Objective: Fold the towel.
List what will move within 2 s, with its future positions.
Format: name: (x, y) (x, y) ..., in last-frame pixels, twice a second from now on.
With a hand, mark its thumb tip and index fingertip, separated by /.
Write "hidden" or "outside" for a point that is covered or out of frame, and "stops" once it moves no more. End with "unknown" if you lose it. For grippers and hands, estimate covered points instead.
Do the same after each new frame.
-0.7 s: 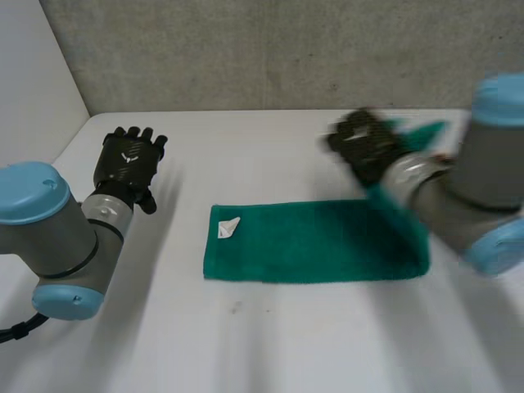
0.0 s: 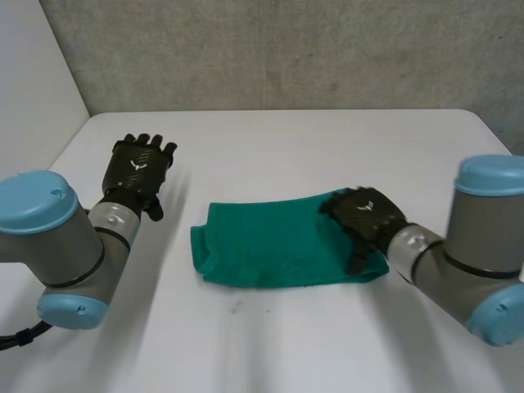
green towel: (287, 241) (278, 240) (263, 250) stops
left hand: (157, 216)/(173, 145) (164, 219)/(181, 146) (215, 199)/(225, 116) (215, 194)/(219, 110) (201, 195)/(201, 111)
right hand: (352, 271)/(322, 209) (302, 246)/(276, 211) (292, 232)/(262, 162) (312, 208)/(288, 131) (329, 187)/(314, 110)

